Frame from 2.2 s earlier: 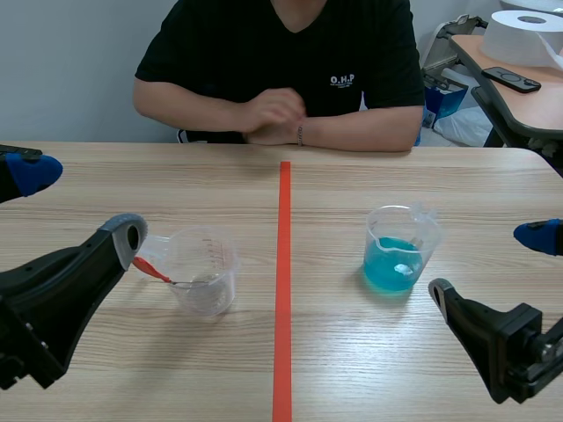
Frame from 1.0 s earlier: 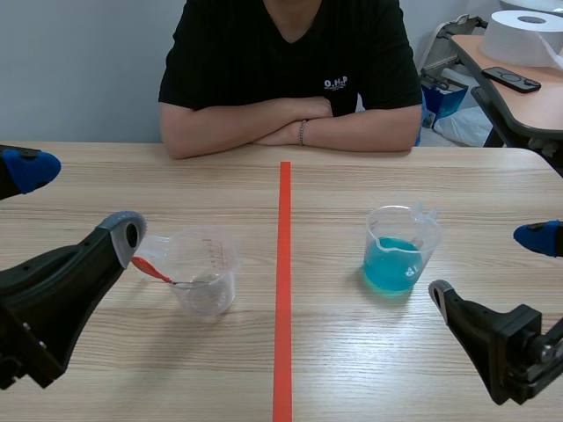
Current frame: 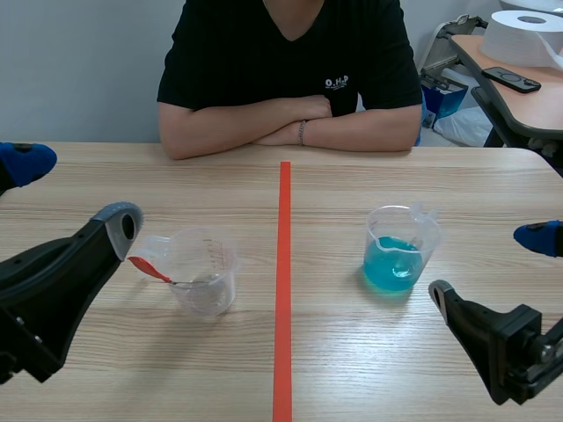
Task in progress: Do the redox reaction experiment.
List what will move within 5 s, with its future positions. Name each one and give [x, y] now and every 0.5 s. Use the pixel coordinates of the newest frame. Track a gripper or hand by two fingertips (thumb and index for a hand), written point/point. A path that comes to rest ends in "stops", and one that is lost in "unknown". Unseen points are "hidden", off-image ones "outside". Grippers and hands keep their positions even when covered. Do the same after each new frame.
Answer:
robot's left gripper: [45, 159]/[123, 205] [45, 159]/[123, 205] [45, 159]/[123, 205] [23, 153]/[110, 197] outside/[57, 308] outside outside outside outside outside outside
robot's right gripper: [440, 284]/[520, 236] [440, 284]/[520, 236] [439, 278]/[515, 225] [414, 259]/[480, 193] [355, 277]/[413, 199] [305, 289]/[360, 200] [301, 296]/[356, 203] [293, 304]/[345, 206] [229, 323]/[280, 208] [160, 302]/[216, 205] [135, 287]/[191, 203]

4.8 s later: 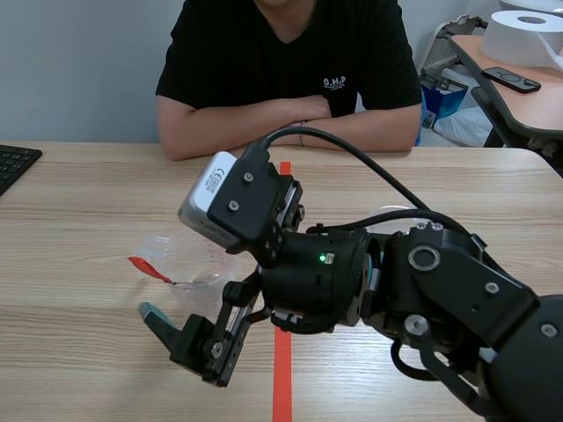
metal plate with red clip: [177, 279] [177, 279] [178, 277] [188, 263] [197, 237] [202, 200] [240, 148] [340, 112] [432, 94] [442, 113] [440, 115]
robot's right gripper: [146, 302]/[201, 211] [128, 293]/[182, 207] [136, 261]/[165, 218] [156, 229]/[159, 223] [165, 175]/[167, 173] [154, 146]/[156, 144] [179, 54]/[181, 52] outside outside outside outside

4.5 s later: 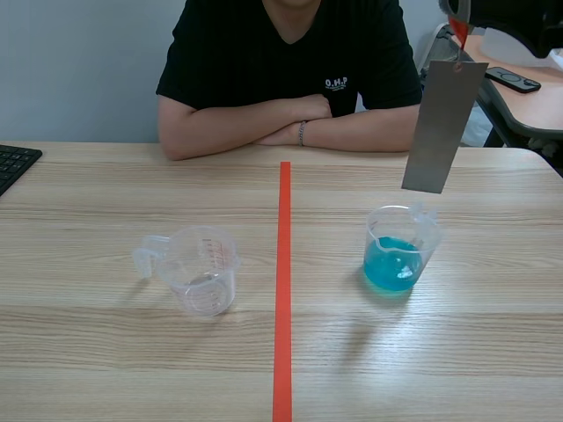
robot's left gripper: outside outside outside outside [70, 195]/[70, 195] [181, 176]/[181, 176] [256, 165]/[256, 165] [330, 173]/[330, 173] [397, 165]/[397, 165] [353, 162]/[353, 162] [340, 156]/[340, 156]

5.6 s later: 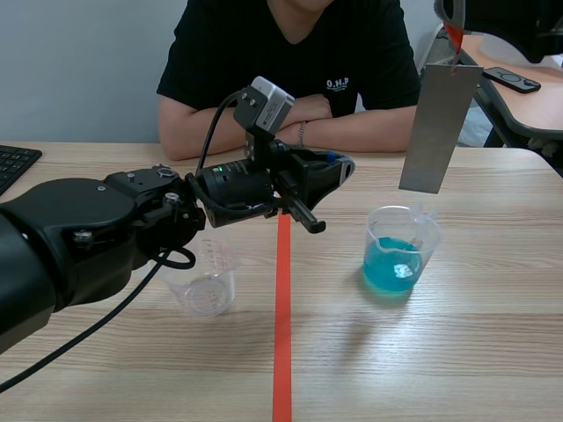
hand on the left: [321, 98]/[331, 114] [321, 98]/[331, 114] [321, 98]/[331, 114] [321, 98]/[331, 114] [321, 98]/[331, 114] [321, 98]/[331, 114] [321, 98]/[331, 114] [321, 98]/[331, 114] [321, 98]/[331, 114] [321, 98]/[331, 114] [310, 70]/[322, 82]
robot's left gripper: [348, 163]/[348, 163] [377, 162]/[377, 162] [374, 161]/[374, 161] [374, 161]/[374, 161] [374, 161]/[374, 161] [342, 164]/[342, 164] [136, 152]/[136, 152] outside outside outside outside

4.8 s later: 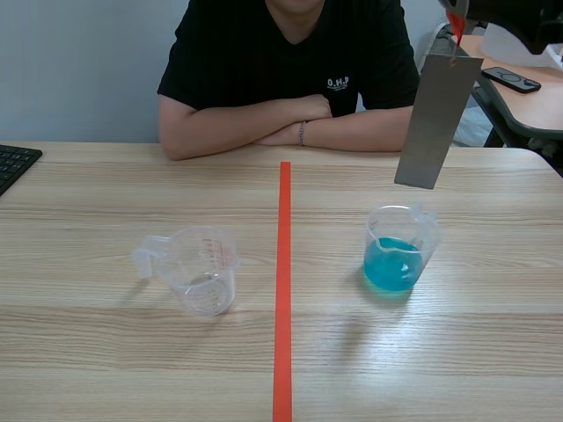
metal plate with red clip: [438, 109] [426, 139] [420, 165] [411, 198] [407, 216] [409, 217] [409, 217] [409, 217] [413, 204] [422, 167] [430, 127]
hand on the left: [321, 98]/[331, 114] [293, 28]/[309, 33] [272, 0]/[292, 0] [267, 0]/[288, 0] [269, 0]/[290, 0] [269, 0]/[289, 0] [291, 7]/[308, 11] [324, 58]/[335, 68] [331, 88]/[339, 98] [330, 88]/[338, 100] [328, 89]/[336, 103]
robot's right gripper: outside [447, 27]/[449, 27] [423, 69]/[424, 69] [409, 122]/[410, 121] [405, 148]/[406, 147] [405, 149]/[406, 148] [405, 149]/[406, 148] [405, 149]/[406, 148] [410, 136]/[411, 135] [419, 77]/[420, 76] outside

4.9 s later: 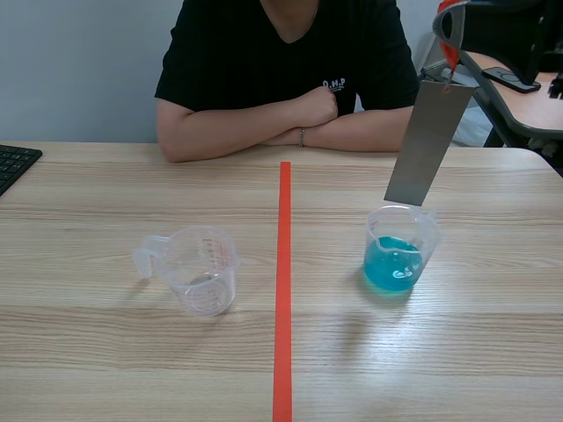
metal plate with red clip: [429, 128] [435, 120] [440, 111] stops
robot's left gripper: outside outside outside outside outside [111, 173]/[111, 173] [296, 162]/[296, 162] [313, 171]/[313, 171] [364, 166]/[364, 166] stops
robot's right gripper: [446, 14]/[448, 14] outside stops

